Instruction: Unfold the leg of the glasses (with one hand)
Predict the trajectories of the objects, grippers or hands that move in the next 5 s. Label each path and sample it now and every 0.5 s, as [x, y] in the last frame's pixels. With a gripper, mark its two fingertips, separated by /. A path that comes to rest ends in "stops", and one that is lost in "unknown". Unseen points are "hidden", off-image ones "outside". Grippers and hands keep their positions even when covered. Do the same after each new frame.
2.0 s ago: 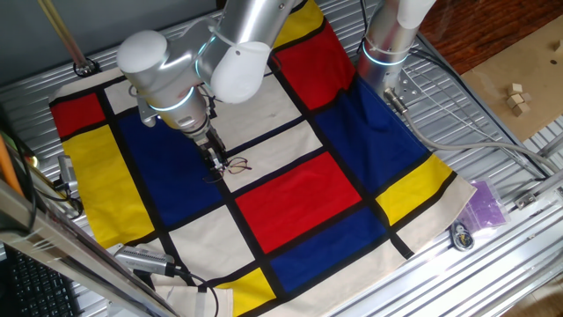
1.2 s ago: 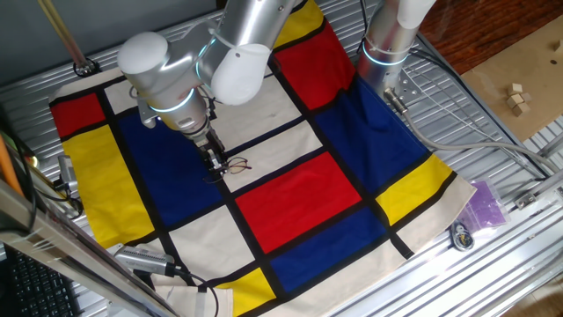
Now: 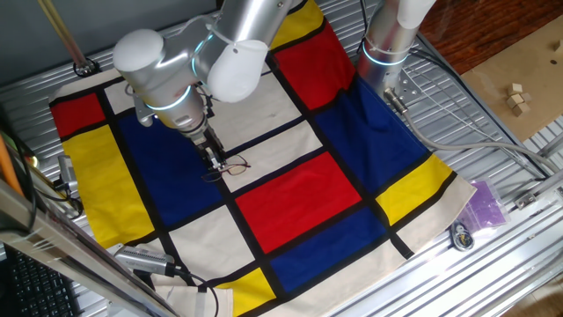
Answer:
thin-framed glasses: [226, 168] [225, 168] [224, 168] [223, 168] [222, 167] [220, 166] [219, 166] [217, 166] [216, 165] [211, 163] [208, 162]
gripper: [226, 167]/[226, 166] [225, 166]/[225, 166] [224, 166]/[224, 166] [221, 164]/[221, 164] [221, 163]/[221, 162] [220, 163]/[220, 162] [217, 161]/[217, 161] [216, 161]/[216, 161] [214, 160]/[214, 160] [210, 155]/[210, 155] [210, 155]/[210, 155]

